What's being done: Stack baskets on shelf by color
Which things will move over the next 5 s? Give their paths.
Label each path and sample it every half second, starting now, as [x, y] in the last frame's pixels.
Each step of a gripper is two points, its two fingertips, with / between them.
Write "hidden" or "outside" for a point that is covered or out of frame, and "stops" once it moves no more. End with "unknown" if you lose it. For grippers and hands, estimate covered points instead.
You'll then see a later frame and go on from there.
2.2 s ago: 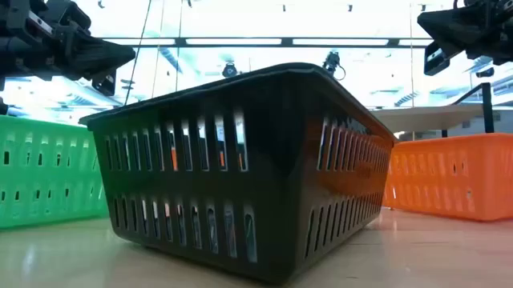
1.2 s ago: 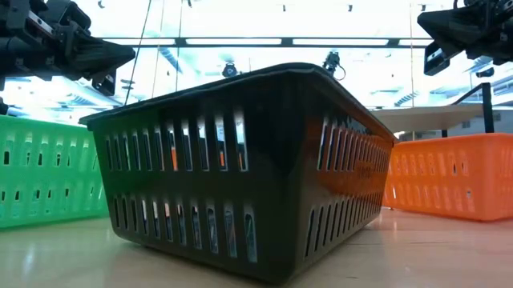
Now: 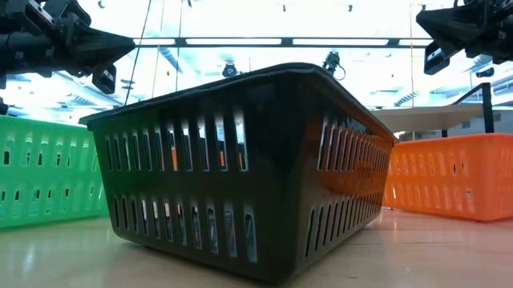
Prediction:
robot's left gripper: [135, 46]/[133, 44] [141, 33]/[139, 29] [165, 41]/[164, 32] [167, 65]/[162, 54] [167, 65]/[159, 54] [167, 65]/[160, 55] [167, 65]/[160, 55] [167, 65]/[160, 55] [190, 84]/[184, 76] [198, 85]/[193, 77] [198, 85]/[194, 77]
robot's right gripper: [416, 17]/[415, 18] outside [365, 16]/[363, 27] [317, 40]/[313, 49] [333, 127]/[322, 130] [322, 145]/[311, 144] [319, 149]/[310, 147] [314, 149]/[307, 148] [316, 149]/[309, 148] [318, 156]/[311, 155] [330, 177]/[322, 175]

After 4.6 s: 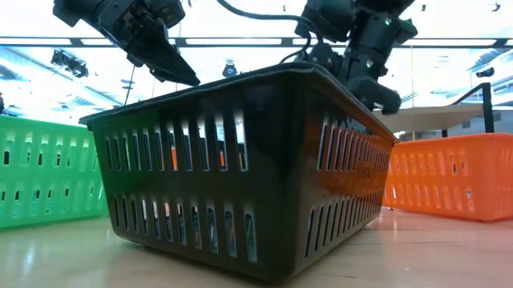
small green basket: hidden hidden hidden [291, 56] [331, 60] [360, 65] [376, 71] [384, 78] [420, 84] [439, 85] [425, 90]
robot's left gripper: [199, 84]/[194, 76] [198, 85]/[194, 77] [211, 64]/[208, 53] [218, 42]/[213, 28] [219, 38]/[215, 24] [217, 41]/[213, 27] [214, 33]/[206, 17] [192, 54]/[177, 39] stops
robot's right gripper: [319, 163]/[312, 161] [331, 179]/[324, 176] [316, 167]/[315, 166] [298, 63]/[298, 63] [332, 55]/[332, 56] [352, 66]/[353, 66] [348, 70]/[348, 70] [352, 81]/[352, 80] [399, 92]/[399, 92] [406, 88]/[409, 88] [392, 96]/[395, 96]

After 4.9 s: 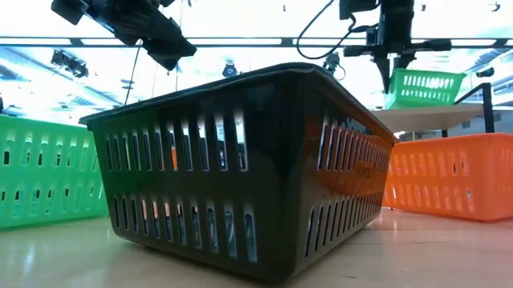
small orange basket: [210, 178] [210, 178] [210, 178] [210, 178] [210, 178] [210, 178] [212, 165] [227, 131] [286, 88] [345, 46] [349, 67]
robot's left gripper: [194, 52]/[179, 36] [188, 61]/[173, 46] [187, 62]/[172, 47] [187, 63]/[171, 47] [174, 68]/[158, 56] [170, 141]/[157, 133] [162, 189]/[156, 192] [215, 105]/[214, 105] [297, 39]/[297, 39] [355, 59]/[355, 59] [356, 94]/[356, 94]
robot's right gripper: [388, 95]/[391, 95] [394, 96]/[405, 95] [379, 87]/[400, 86] [323, 32]/[339, 45] [310, 35]/[321, 51] [302, 20]/[312, 33] outside/[322, 12] outside outside outside outside

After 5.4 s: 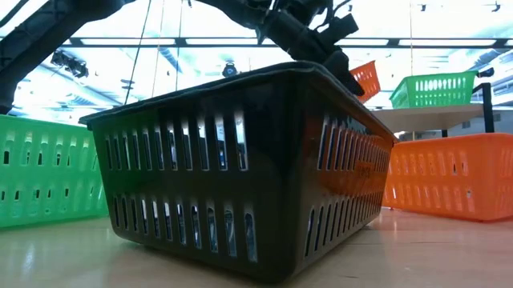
small orange basket: [352, 85] [353, 95] [349, 95] [349, 95] [349, 95] [351, 95] [358, 95] [365, 94] stops
robot's left gripper: [360, 92]/[361, 93] [350, 83]/[354, 88] [320, 37]/[322, 32] [288, 9]/outside [251, 31]/[253, 22] [239, 54]/[242, 47] [237, 59]/[240, 52] [236, 62]/[238, 56] [236, 62]/[238, 56] [222, 83]/[226, 81] [176, 141]/[181, 143]
robot's right gripper: outside outside outside [365, 51]/[365, 53] [344, 75]/[343, 76] [341, 101]/[341, 102] [359, 106]/[360, 106] [360, 103]/[361, 104] [358, 101]/[359, 103] [355, 102]/[355, 102] [323, 33]/[323, 37]

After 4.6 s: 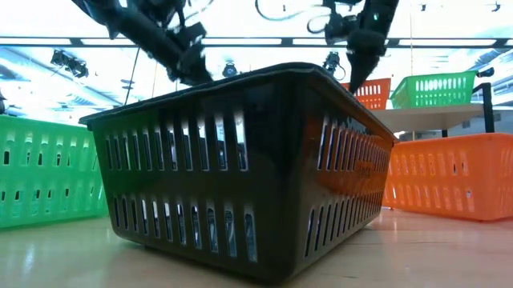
small black basket: hidden hidden hidden hidden hidden [240, 57] [266, 63] [283, 76] hidden hidden hidden
robot's left gripper: [213, 95]/[218, 94] [171, 150]/[176, 153] [166, 173]/[170, 178] [167, 175]/[167, 176] [204, 102]/[204, 102] [239, 46]/[239, 46] [276, 63]/[276, 63] [288, 68]/[289, 67] [290, 66]/[298, 59] [280, 30]/[288, 23] [265, 51]/[271, 46]
robot's right gripper: [350, 94]/[350, 94] [321, 25]/[322, 29] [327, 19]/[327, 24] [327, 19]/[328, 23] [337, 6]/[338, 9] outside outside outside outside outside [341, 26]/[340, 29]

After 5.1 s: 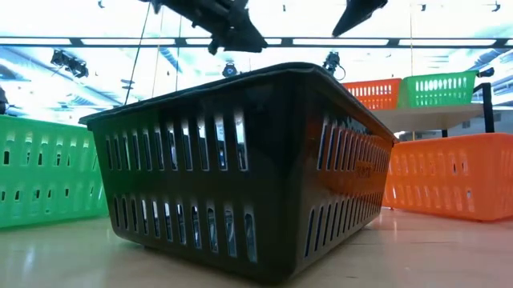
robot's left gripper: [260, 51]/[265, 46] [240, 53]/[243, 48] [236, 60]/[240, 55] [229, 72]/[231, 69] [229, 73]/[231, 71] [231, 70]/[233, 67] [231, 71]/[233, 68] [211, 93]/[211, 91] [183, 88]/[179, 81] [119, 48]/[98, 31] outside
robot's right gripper: [334, 36]/[333, 38] [313, 68]/[312, 69] [292, 84]/[292, 83] [299, 88]/[300, 87] [295, 94]/[297, 94] [284, 96]/[286, 97] [285, 96]/[287, 96] [284, 35]/[286, 37] [292, 17]/[291, 24] [304, 21]/[296, 39] [303, 23]/[298, 46]

